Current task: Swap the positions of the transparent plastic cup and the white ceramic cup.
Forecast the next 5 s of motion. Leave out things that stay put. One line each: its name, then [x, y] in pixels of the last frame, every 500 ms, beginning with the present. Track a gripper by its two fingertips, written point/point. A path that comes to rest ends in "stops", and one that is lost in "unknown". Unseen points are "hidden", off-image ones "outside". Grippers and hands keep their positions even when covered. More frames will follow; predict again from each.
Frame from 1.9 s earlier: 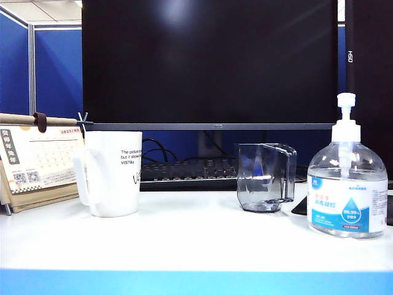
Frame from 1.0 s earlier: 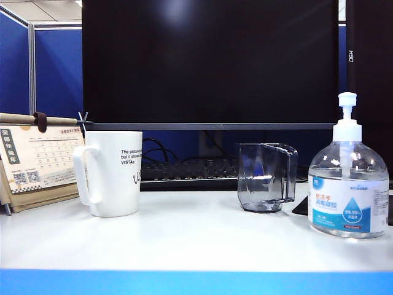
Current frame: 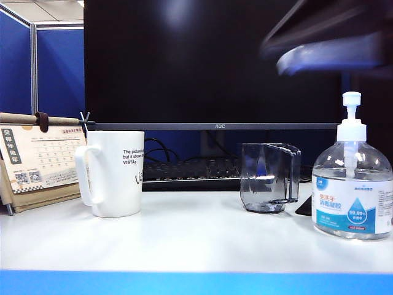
hand sanitizer pump bottle: [349, 179] [349, 179] [352, 179] [361, 180] [372, 181] [380, 176] [379, 170] [374, 168] [376, 168] [376, 169] [380, 170]
robot's right gripper: [267, 45]/[288, 61] [246, 112]/[279, 114] [283, 135]/[317, 132] [296, 138]/[328, 139] [280, 152]/[311, 153] [294, 149]/[325, 150] [289, 171]/[319, 171] [291, 181]/[321, 181] [298, 171]/[327, 173] [294, 184]/[322, 185] [302, 170]/[329, 168]

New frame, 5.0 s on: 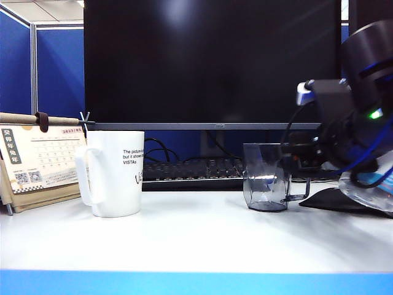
transparent plastic cup: [271, 177] [276, 174] [270, 158] [242, 145] [222, 104] [226, 94] [229, 86] [229, 82] [229, 84] stops
hand sanitizer pump bottle: [381, 170] [357, 167] [351, 167] stops
robot's left gripper: outside outside outside outside outside outside [19, 124]/[43, 105] [44, 150]/[72, 140] [50, 164]/[81, 155] [64, 165]/[93, 156] [72, 156]/[100, 147]
robot's right gripper: [301, 170]/[327, 169] [308, 172]/[310, 172] [303, 163]/[305, 163] [272, 152]/[274, 152] [248, 109]/[250, 109] [256, 99]/[258, 99] [254, 98]/[256, 99] [254, 95]/[256, 95] [254, 98]/[255, 98] stops

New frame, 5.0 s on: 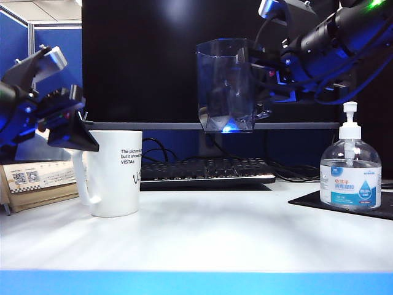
transparent plastic cup: [228, 86] [229, 85] [230, 82] [236, 50] [235, 26] [237, 1] [253, 0] [271, 0] [275, 0] [268, 0] [209, 16]
white ceramic cup: [111, 173] [113, 172] [126, 167] [172, 167] [206, 167] [230, 168] [254, 168] [265, 168] [274, 174] [276, 177] [276, 177]
robot's left gripper: [72, 156]/[100, 148] [91, 160]/[102, 157] [100, 158]/[107, 156] [154, 161]/[160, 158] [185, 159]/[192, 157] [210, 156]/[217, 153] [232, 160]/[239, 157] [245, 158]/[252, 155] [243, 160]/[263, 152] [223, 157]/[257, 142] [99, 75]/[137, 62]
robot's right gripper: [253, 99]/[255, 99] [253, 99]/[255, 99] [253, 99]/[255, 99] [262, 65]/[264, 65] [260, 37]/[262, 37] [262, 8]/[264, 9] outside/[282, 0] [300, 8]/[302, 8] [301, 7]/[303, 7] [294, 5]/[295, 5] [236, 16]/[237, 17]

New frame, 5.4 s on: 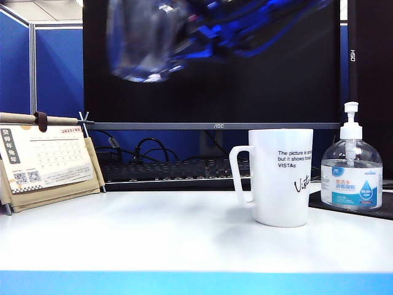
transparent plastic cup: [144, 36] [112, 88] [89, 125] [83, 154] [88, 174] [87, 181] [80, 186] [80, 186] [84, 185] stops
robot's left gripper: outside/[9, 4] outside outside outside outside outside outside outside outside outside outside
robot's right gripper: [170, 51]/[171, 52] [137, 118]/[138, 118] [110, 132]/[112, 132] [111, 171]/[113, 172] [118, 177]/[120, 177] [119, 184]/[126, 184] [108, 187]/[137, 188] [112, 187]/[147, 184] [118, 171]/[155, 169] [130, 161]/[168, 160] [178, 21]/[192, 24]

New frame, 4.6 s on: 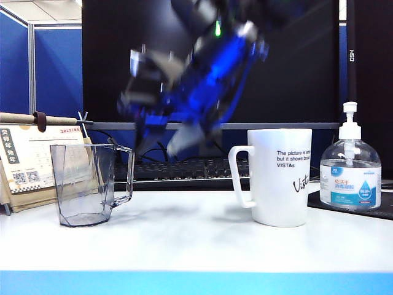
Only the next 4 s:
robot's right gripper: [135, 150]/[169, 149] outside outside outside [387, 78]/[388, 78] outside outside outside outside

